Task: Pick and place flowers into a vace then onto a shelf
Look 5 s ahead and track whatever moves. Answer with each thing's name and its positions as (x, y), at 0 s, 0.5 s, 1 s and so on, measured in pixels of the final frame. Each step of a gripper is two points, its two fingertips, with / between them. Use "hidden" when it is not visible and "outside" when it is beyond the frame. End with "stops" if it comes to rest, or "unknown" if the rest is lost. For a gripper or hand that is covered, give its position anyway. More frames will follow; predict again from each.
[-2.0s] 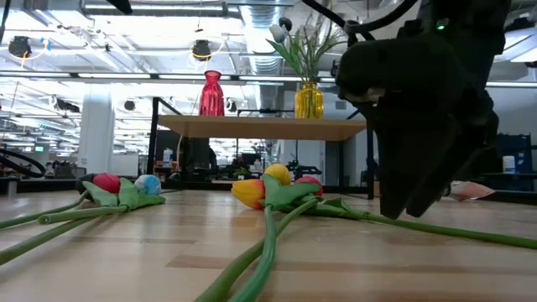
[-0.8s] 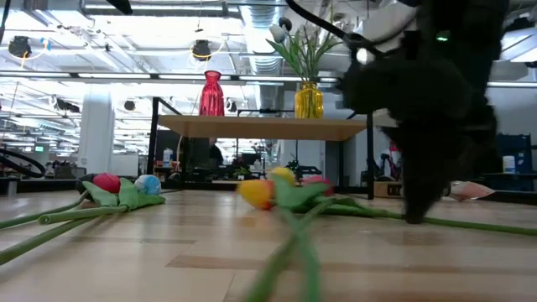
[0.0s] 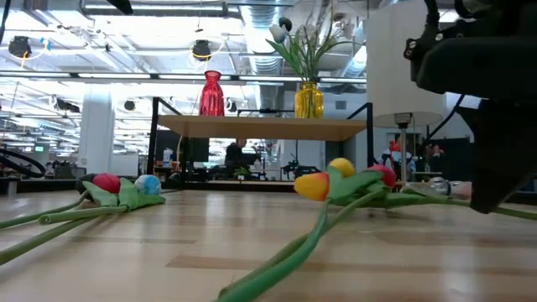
yellow tulip: (320, 221) (322, 224) (323, 225) (323, 225) (323, 225) (323, 225) (328, 224) (347, 220) (356, 212) (363, 174) hidden
orange and yellow tulip: (329, 220) (333, 224) (334, 225) (334, 225) (334, 225) (334, 225) (337, 225) (349, 225) (342, 225) (340, 219) (340, 218)
red tulip: (441, 196) (441, 211) (441, 214) (441, 214) (441, 214) (441, 214) (441, 214) (441, 214) (437, 214) (423, 212) (420, 212)
robot's right gripper: (479, 204)/(479, 204) (491, 209)/(495, 209) (481, 165)/(512, 173) (284, 63)/(325, 92) (291, 148)/(322, 164) (299, 164)/(343, 184) (300, 199)/(343, 215) (315, 203)/(351, 215) (337, 207)/(343, 209) (325, 179)/(326, 179) (237, 10)/(237, 11)

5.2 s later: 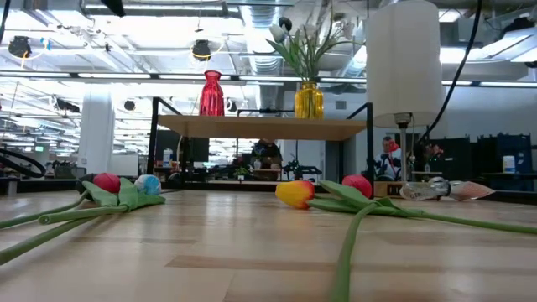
yellow tulip: hidden hidden hidden hidden (322, 10) (320, 13) (316, 18) (298, 15) (279, 12) hidden hidden
robot's left gripper: (123, 19)/(115, 9) (109, 32)/(105, 29) (109, 32)/(105, 28) (111, 32)/(108, 27) (112, 31)/(108, 27) (122, 27)/(118, 21) (123, 27)/(120, 22) stops
robot's right gripper: outside outside outside outside outside outside (312, 11)/(312, 11) (301, 18)/(301, 18) outside outside outside

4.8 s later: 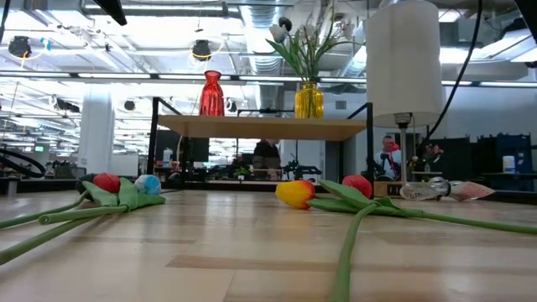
yellow tulip: hidden hidden (306, 13) (300, 19) (296, 21) (298, 25) (302, 30) (302, 36) (297, 46) stops
robot's left gripper: (125, 26)/(121, 21) (127, 26)/(123, 21) (127, 26)/(124, 21) (127, 26)/(123, 21) (126, 26)/(123, 21) (126, 26)/(122, 21) (126, 26)/(122, 21) (124, 26)/(121, 21) (124, 26)/(121, 21) (123, 26)/(119, 20) (135, 14)/(130, 4)
robot's right gripper: outside outside outside (299, 8)/(299, 8) (293, 21)/(293, 21) (293, 36)/(294, 36) (300, 37)/(304, 37) (301, 38)/(313, 36) (288, 28)/(309, 24) outside outside

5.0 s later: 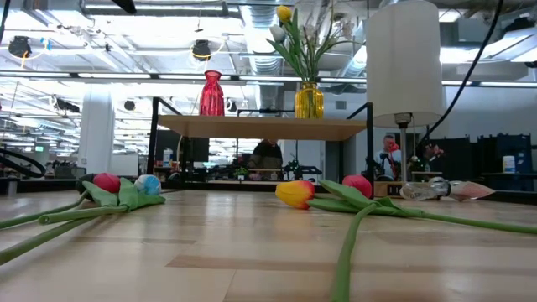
orange and yellow tulip: (340, 218) (340, 218) (340, 218) (340, 218) (340, 218) (340, 218) (340, 217) hidden hidden hidden (307, 30)
red tulip: (420, 212) (420, 212) (420, 212) (420, 212) (420, 212) (420, 213) (422, 199) hidden hidden hidden (154, 1)
robot's left gripper: (135, 14)/(130, 4) (130, 11)/outside (138, 17)/(139, 2) (143, 32)/(143, 19) (146, 29)/(147, 15) (145, 28)/(145, 13) (135, 24)/(131, 6) (125, 19)/outside (126, 19)/outside (127, 19)/outside (137, 21)/(124, 4)
robot's right gripper: outside outside (472, 84)/(489, 99) (433, 175)/(447, 177) (419, 192)/(431, 191) (434, 224)/(443, 219) (446, 220)/(446, 220) (487, 129)/(487, 129) outside outside outside

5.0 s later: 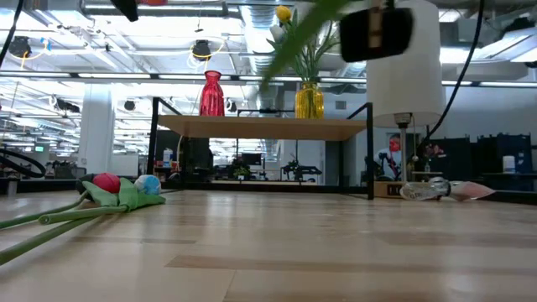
red tulip: (154, 1) hidden hidden (192, 3) (193, 3) (195, 4) (199, 9) (204, 10) (206, 11) (203, 12) (202, 13)
robot's left gripper: (137, 21)/(124, 4) outside outside outside outside outside outside outside outside outside outside

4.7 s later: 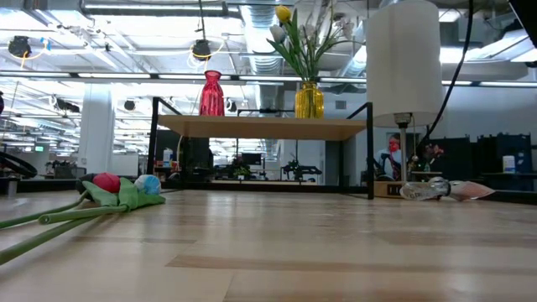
red tulip: (201, 13) (202, 14) (203, 14) (206, 15) (208, 16) (214, 21) (224, 30) (223, 30) (224, 31) (224, 32) (227, 39)
red glass vase: (211, 96) (211, 96) (211, 96) (211, 96) (211, 96) (212, 96) (213, 96) (217, 100) (220, 98) stops
robot's left gripper: outside outside outside outside (217, 11)/(217, 11) (220, 31)/(220, 31) (228, 44)/(229, 43) (229, 43)/(229, 43) (233, 42)/(233, 41) (230, 44)/(231, 43) (224, 52)/(229, 48)
robot's right gripper: outside (218, 7)/(229, 16) (312, 55)/(318, 56) (382, 76)/(381, 77) (362, 72)/(362, 72) (360, 69)/(360, 69) (368, 69)/(368, 69) (366, 69)/(366, 69) (378, 87)/(378, 87) stops

